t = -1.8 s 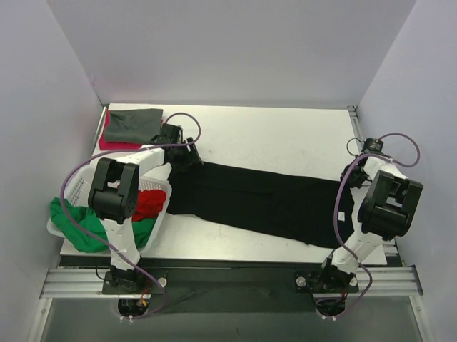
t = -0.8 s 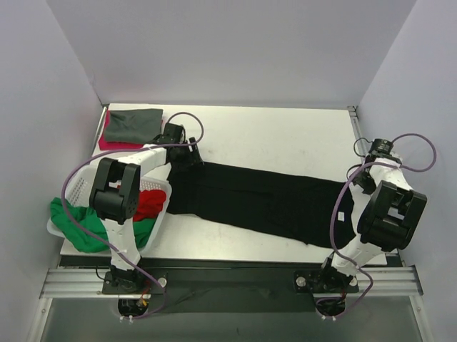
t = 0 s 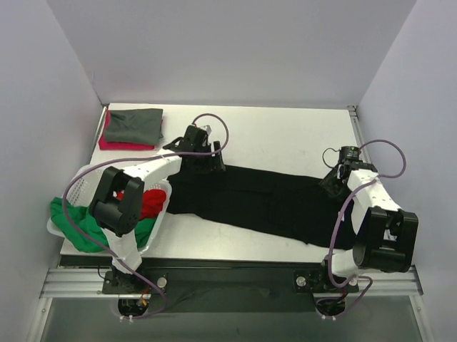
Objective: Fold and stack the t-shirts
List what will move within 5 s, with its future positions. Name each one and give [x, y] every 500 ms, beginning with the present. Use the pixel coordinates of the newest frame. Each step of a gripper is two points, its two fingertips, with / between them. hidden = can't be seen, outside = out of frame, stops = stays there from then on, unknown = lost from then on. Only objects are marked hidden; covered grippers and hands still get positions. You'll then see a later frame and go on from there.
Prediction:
black t-shirt: [266, 202] [266, 200] [268, 185] [268, 185] [266, 188] [262, 194] [255, 189] [247, 190] stops
robot's left gripper: [207, 172]/[225, 168] [204, 178]/[222, 175] [197, 172]/[216, 171] [202, 179]/[220, 177] [200, 186]/[218, 184] [194, 201]/[212, 199] [197, 209]/[214, 206] [200, 220]/[216, 218] [194, 220]/[211, 219] [194, 224]/[211, 222] [202, 229]/[219, 226]
robot's right gripper: [323, 193]/[328, 198] [318, 195]/[323, 199] [326, 169]/[331, 173] [323, 156]/[328, 161] [310, 184]/[315, 188] [307, 187]/[312, 191] [298, 169]/[303, 172] [283, 152]/[288, 156] [288, 154]/[293, 157] [284, 172]/[290, 175] [282, 158]/[287, 161]

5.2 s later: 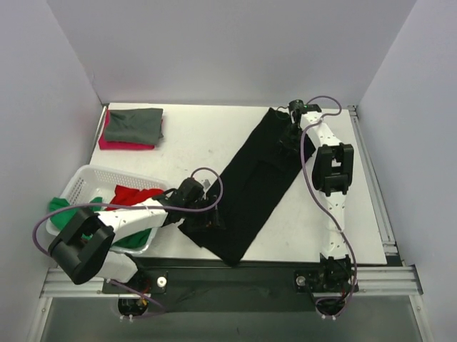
black t-shirt: [251, 187] [258, 185] [258, 185] [258, 185] [258, 185] [258, 185] [258, 185] [258, 185] [259, 185] [259, 186] [261, 188]
robot's left gripper: [208, 230]/[226, 227] [222, 235]/[241, 230] [226, 231]/[246, 226] [195, 221]/[215, 218] [190, 234]/[206, 233] [191, 238]/[206, 237] [190, 239]/[205, 238] [194, 240]/[205, 239] [200, 239]/[204, 238] [201, 241]/[201, 241] [200, 243]/[200, 243]
robot's right gripper: [281, 154]/[286, 157] [281, 149]/[286, 152] [283, 140]/[289, 144] [276, 187]/[284, 189] [265, 245]/[274, 248] [259, 261]/[268, 263] [257, 264]/[265, 266] [261, 266]/[263, 267] [261, 267]/[262, 267] [264, 266]/[264, 266] [269, 271]/[269, 271]

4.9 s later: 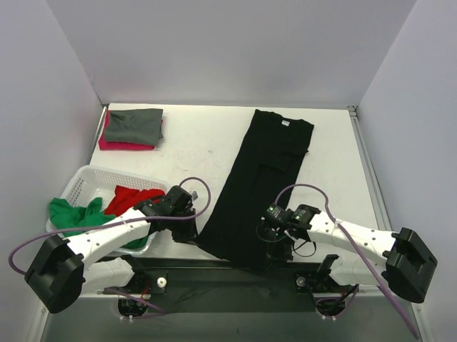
black t-shirt: [261, 189] [264, 184] [267, 173] [269, 168] [270, 165] stops
robot's left gripper: [200, 243]/[200, 243] [212, 226]/[212, 226] [230, 195]/[230, 195] [240, 169]/[240, 169] [242, 155]/[242, 155] [243, 155]/[244, 155] [227, 163]/[241, 159] [215, 192]/[226, 190] [217, 198]/[228, 196] stops
robot's right gripper: [267, 270]/[267, 270] [272, 256]/[272, 256] [283, 222]/[283, 222] [298, 201]/[298, 201] [303, 184]/[303, 184] [301, 178]/[301, 178] [295, 165]/[308, 172] [287, 201]/[296, 206] [288, 215]/[295, 218] [288, 217]/[291, 218] [288, 217]/[289, 218]

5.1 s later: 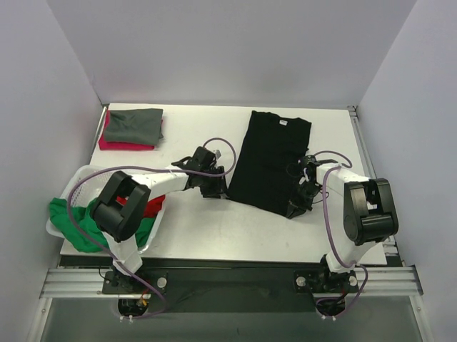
black t-shirt: [271, 162] [271, 162] [271, 162] [271, 165] [267, 174] [259, 189] [253, 199] [254, 196] [255, 192] [256, 187] [256, 182]
robot's left gripper: [220, 197]/[230, 195] [224, 198]/[232, 197] [229, 199]/[229, 199] [229, 200]/[229, 200] [227, 206]/[227, 206] [213, 220]/[213, 220] [207, 226]/[207, 226] [215, 202]/[215, 202] [221, 180]/[221, 180] [226, 162]/[226, 162] [232, 148]/[232, 148]
robot's right gripper: [288, 217]/[289, 218] [288, 217]/[289, 218] [288, 218]/[289, 218] [292, 219]/[292, 219] [292, 223]/[293, 224] [290, 239]/[290, 239] [289, 233]/[289, 233] [295, 213]/[296, 213] [297, 194]/[297, 195] [295, 177]/[295, 177] [295, 168]/[295, 168]

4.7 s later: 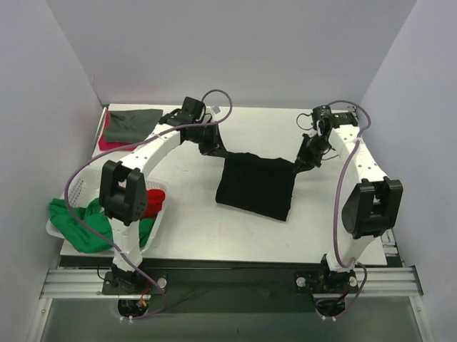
black t-shirt: [256, 185] [256, 181] [256, 180] [256, 178] [257, 178] [257, 178] [257, 178] [257, 178] [250, 178] [227, 170] [199, 154]
robot's left gripper: [228, 155]/[228, 155] [232, 149]/[232, 149] [225, 141]/[239, 136] [215, 165]/[229, 160] [216, 173]/[229, 168] [220, 173]/[234, 167] [224, 174]/[238, 169] [233, 175]/[244, 172] [234, 176]/[237, 175] [199, 164]/[202, 165] [177, 138]/[180, 140]
robot's right gripper: [295, 171]/[295, 172] [294, 166]/[295, 166] [287, 145]/[303, 155] [268, 169]/[284, 175] [257, 180]/[273, 185] [258, 188]/[273, 193] [258, 188]/[273, 193] [258, 188]/[273, 193] [256, 188]/[273, 194] [259, 192]/[276, 197] [262, 200]/[280, 206]

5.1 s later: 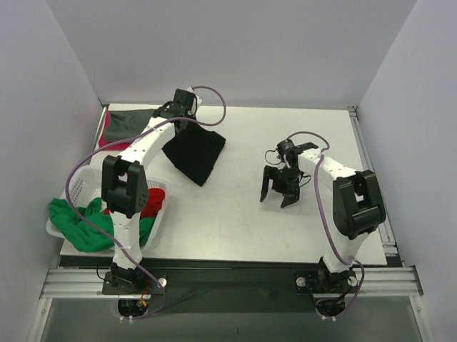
black t-shirt: [193, 151] [168, 120] [159, 113] [150, 113] [143, 114] [136, 119] [132, 126] stops
robot's left gripper: [173, 131]/[176, 132] [158, 98]/[162, 99] [148, 97]/[152, 99] [138, 98]/[142, 99] [123, 100]/[127, 100] [116, 113]/[120, 113] [88, 123]/[111, 118] [86, 115]/[111, 109] [133, 147]/[159, 146] [153, 176]/[180, 176] [145, 177]/[173, 173]
robot's right gripper: [263, 201]/[281, 206] [265, 205]/[282, 211] [266, 209]/[284, 214] [266, 212]/[284, 217] [265, 213]/[283, 218] [264, 215]/[282, 219] [263, 213]/[281, 218] [265, 205]/[284, 210] [270, 198]/[289, 202] [270, 193]/[290, 197] [273, 190]/[293, 195]

